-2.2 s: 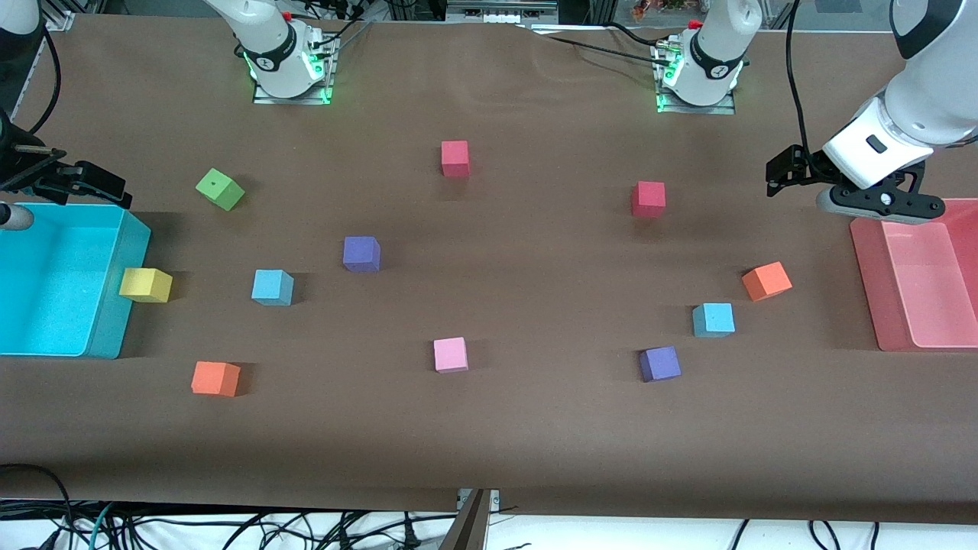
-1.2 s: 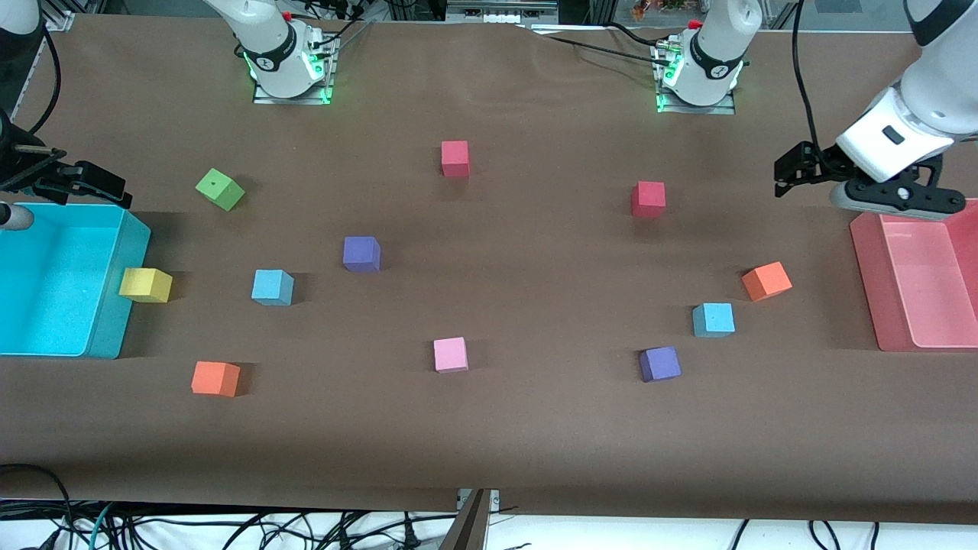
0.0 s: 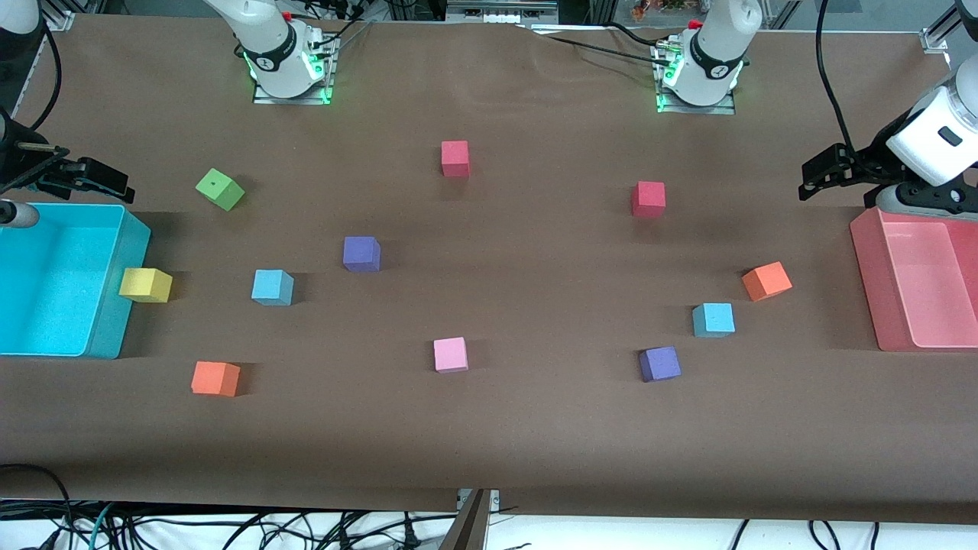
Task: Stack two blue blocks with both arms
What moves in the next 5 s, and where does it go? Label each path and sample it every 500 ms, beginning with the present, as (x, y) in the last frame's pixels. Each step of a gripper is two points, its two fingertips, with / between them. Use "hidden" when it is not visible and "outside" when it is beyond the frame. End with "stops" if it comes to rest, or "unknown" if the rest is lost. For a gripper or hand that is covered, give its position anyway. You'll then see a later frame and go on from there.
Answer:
light blue block: (272, 287) (272, 287) (272, 287) (272, 287) (272, 287) (272, 287) (272, 287) (278, 288) (295, 290) (312, 292) (383, 281)
robot's right gripper: (72, 194)/(129, 198) (72, 194)/(129, 197) (75, 198)/(132, 201) (118, 232)/(170, 235) (199, 285)/(243, 285) (236, 290)/(277, 293) (245, 283)/(284, 286) (250, 281)/(287, 284) (264, 284)/(287, 285) (289, 284)/(312, 284) (386, 266)/(409, 264)

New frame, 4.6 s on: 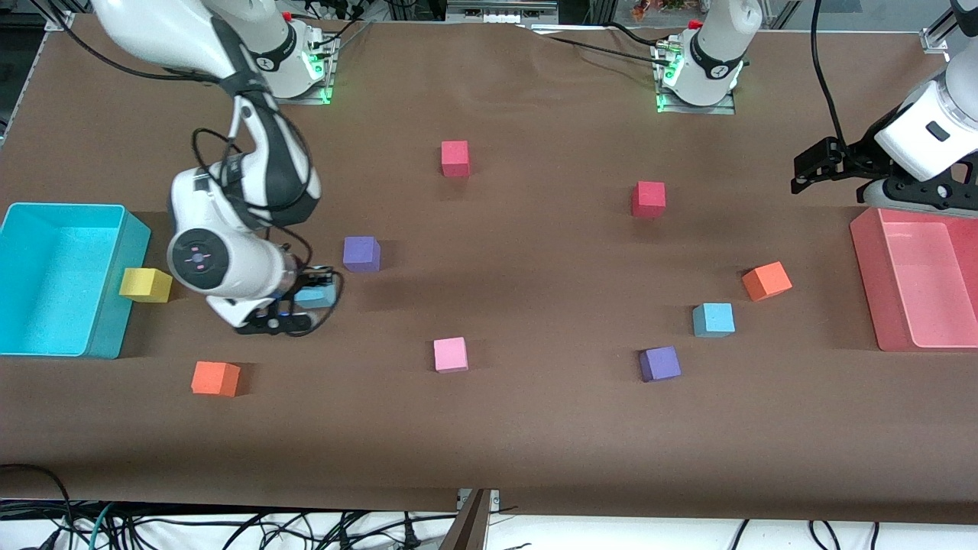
light blue block: (315, 292) (398, 279) (478, 265) (494, 254) hidden hidden hidden (494, 243) stops
robot's left gripper: (795, 188)/(855, 195) (795, 188)/(855, 195) (796, 188)/(856, 195) (796, 188)/(856, 196) (796, 188)/(856, 196) (796, 188)/(856, 196) (796, 188)/(856, 196) (796, 187)/(856, 195) (796, 187)/(856, 195) (784, 211)/(842, 218) (749, 248)/(800, 253)
robot's right gripper: (303, 281)/(327, 280) (404, 262)/(426, 260) (462, 253)/(484, 252) (481, 242)/(501, 242) (485, 237)/(505, 237) (474, 239)/(510, 239) (475, 240)/(515, 240) (457, 240)/(498, 229) (438, 260)/(477, 240) (432, 263)/(464, 234) (441, 269)/(464, 235)

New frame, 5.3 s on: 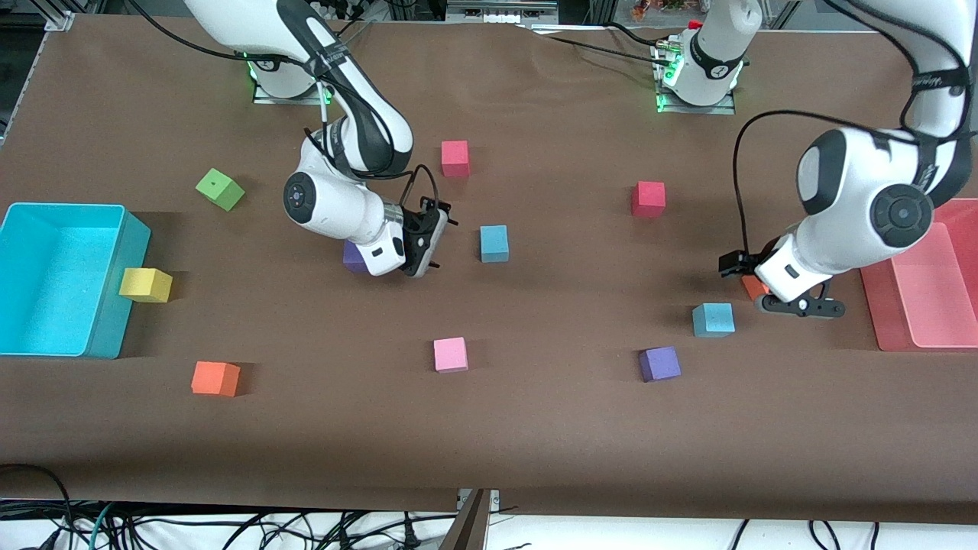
light blue block: (714, 319) (714, 319) (714, 319) (714, 319) (702, 309) (674, 284) (612, 263) (528, 244) hidden hidden hidden
robot's left gripper: (726, 269)/(773, 274) (709, 300)/(753, 304) (701, 313)/(743, 316) (697, 315)/(737, 318) (699, 317)/(724, 319) (683, 291)/(708, 292) (583, 236)/(608, 239) (511, 225)/(535, 223) (489, 230)/(513, 226) (481, 230)/(504, 226) (482, 231)/(505, 228)
robot's right gripper: (436, 265)/(454, 227) (451, 255)/(460, 214) (465, 251)/(468, 211) stops

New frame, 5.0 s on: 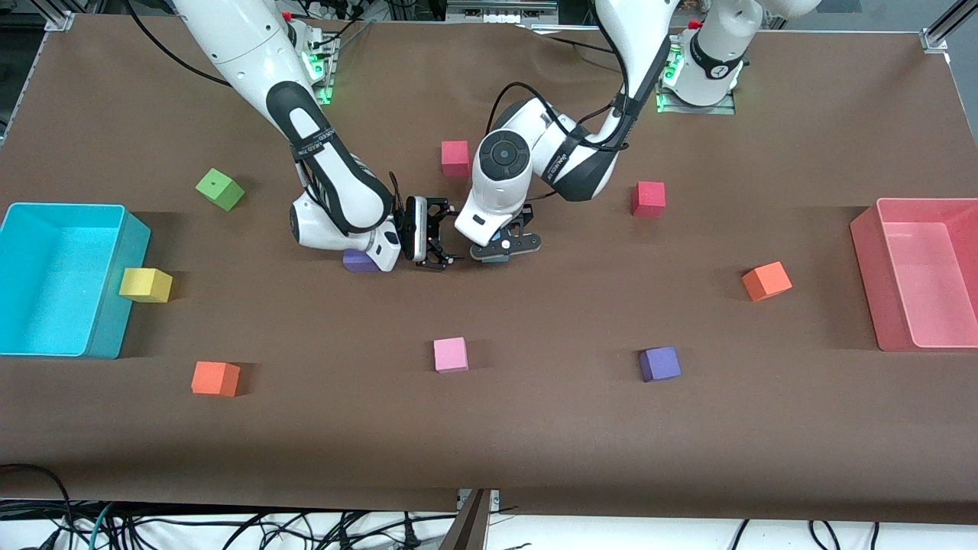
robot's left gripper: (482, 231)/(505, 228) (482, 232)/(505, 228) (483, 233)/(506, 229) (476, 233)/(508, 227) (481, 240)/(522, 231) (584, 240)/(631, 230) (737, 206)/(790, 209) (784, 195)/(841, 199) (778, 189)/(835, 193) (780, 194)/(838, 196) (779, 217)/(839, 218)
robot's right gripper: (461, 255)/(462, 216) (461, 255)/(462, 216) (461, 255)/(462, 216) (461, 255)/(462, 216) (462, 254)/(463, 215) (454, 255)/(452, 215) (354, 234)/(344, 188) (278, 227)/(285, 182) (239, 222)/(272, 191) (190, 240)/(238, 221) (84, 263)/(139, 253)

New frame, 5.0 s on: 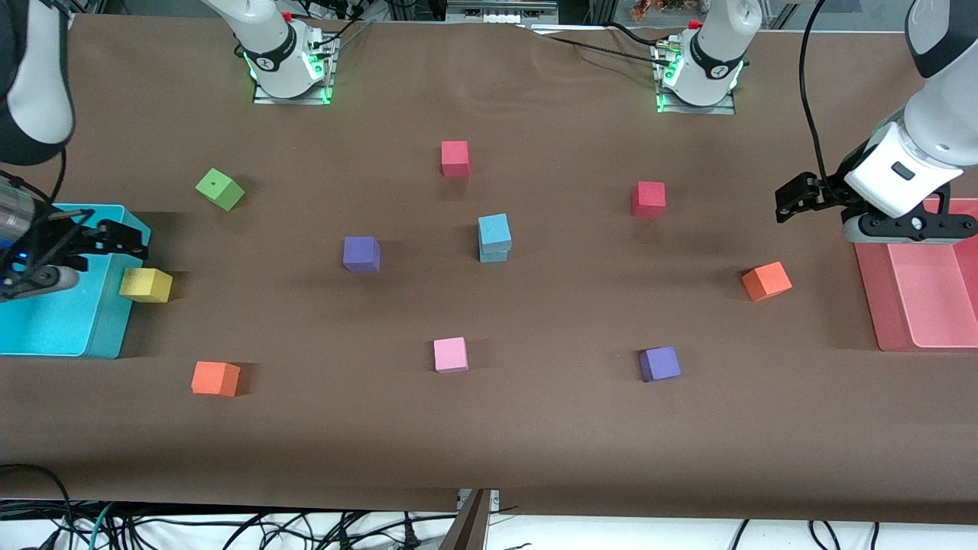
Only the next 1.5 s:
robot's left gripper: (780, 216)/(840, 218) (762, 215)/(822, 218) stops
robot's right gripper: (89, 264)/(144, 254) (70, 213)/(126, 214) (56, 195)/(111, 203) (57, 196)/(111, 203)

